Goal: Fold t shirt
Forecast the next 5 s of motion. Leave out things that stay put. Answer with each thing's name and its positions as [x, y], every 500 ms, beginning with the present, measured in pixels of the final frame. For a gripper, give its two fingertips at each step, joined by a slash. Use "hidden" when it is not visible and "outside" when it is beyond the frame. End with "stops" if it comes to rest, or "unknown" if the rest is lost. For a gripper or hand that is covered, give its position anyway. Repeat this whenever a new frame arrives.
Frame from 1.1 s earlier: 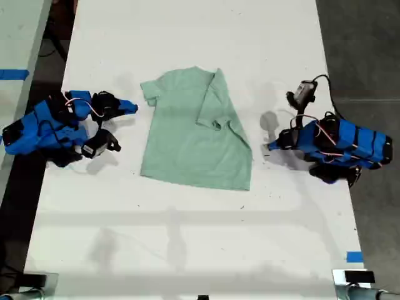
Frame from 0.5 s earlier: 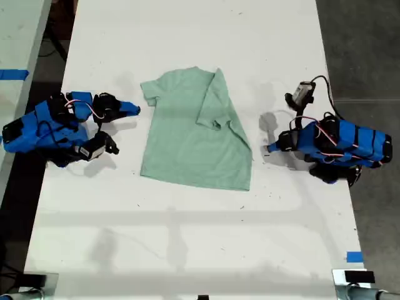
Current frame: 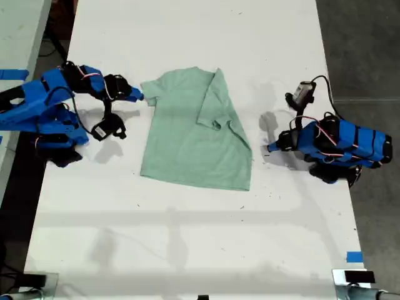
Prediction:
robot's left gripper: [142, 92]/[145, 91] [144, 73]/[155, 72] [147, 87]/[148, 87] [152, 70]/[153, 70] [191, 82]/[192, 82] [186, 85]/[194, 84] [148, 83]/[149, 83] [139, 124]/[139, 124] stops

